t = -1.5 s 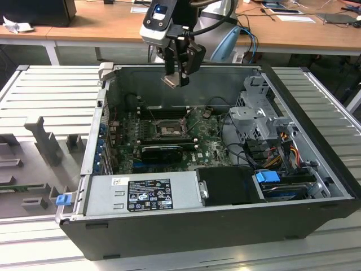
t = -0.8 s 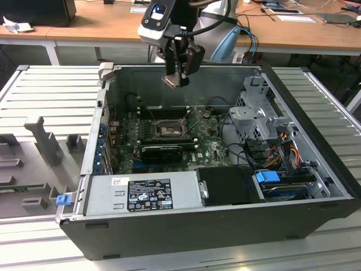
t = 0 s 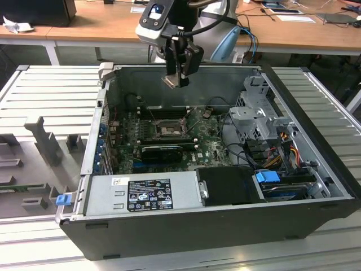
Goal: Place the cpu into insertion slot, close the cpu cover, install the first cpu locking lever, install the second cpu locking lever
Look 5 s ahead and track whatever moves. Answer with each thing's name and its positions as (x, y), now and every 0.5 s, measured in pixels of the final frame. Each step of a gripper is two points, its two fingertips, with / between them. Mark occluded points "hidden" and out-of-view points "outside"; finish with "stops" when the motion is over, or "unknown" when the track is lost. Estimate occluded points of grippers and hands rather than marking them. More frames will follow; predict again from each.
square silver CPU: (175, 80) (176, 80) (176, 81) (176, 81) (176, 81) (177, 82) (177, 82) (177, 83) (178, 84) (178, 88) (177, 91)
gripper: (182, 87)/(172, 77) (182, 87)/(172, 77) (182, 88)/(173, 77) (182, 88)/(173, 77) (181, 89)/(174, 77) (181, 89)/(175, 78) (180, 90)/(176, 78) (180, 90)/(177, 79) (179, 93)/(177, 81) (179, 96)/(177, 84) (178, 99)/(177, 87)

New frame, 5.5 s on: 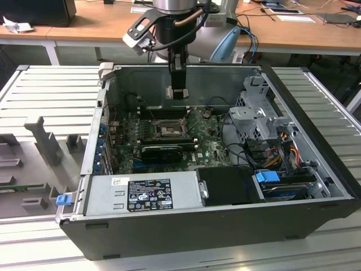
square silver CPU: (177, 93) (177, 94) (177, 95) (177, 96) (176, 97) (176, 99) (176, 101) (175, 104) (174, 107) (174, 110) (173, 112)
gripper: (178, 100)/(177, 88) (178, 101)/(177, 90) (178, 103)/(177, 91) (177, 104)/(176, 92) (177, 104)/(176, 93) (177, 106)/(176, 94) (177, 109)/(176, 97) (176, 112)/(175, 101) (175, 115)/(174, 103) (175, 117)/(173, 105) (174, 119)/(173, 107)

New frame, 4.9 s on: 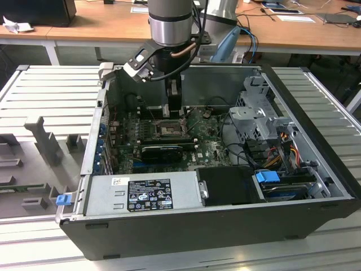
square silver CPU: (173, 111) (173, 114) (172, 117) (172, 119) (171, 121) (171, 123) (171, 124) (171, 125) stops
gripper: (174, 119)/(173, 107) (174, 122)/(173, 110) (173, 126)/(172, 114) (173, 129)/(171, 117) (173, 130)/(171, 118) (173, 131)/(171, 119) (172, 134)/(170, 122) stops

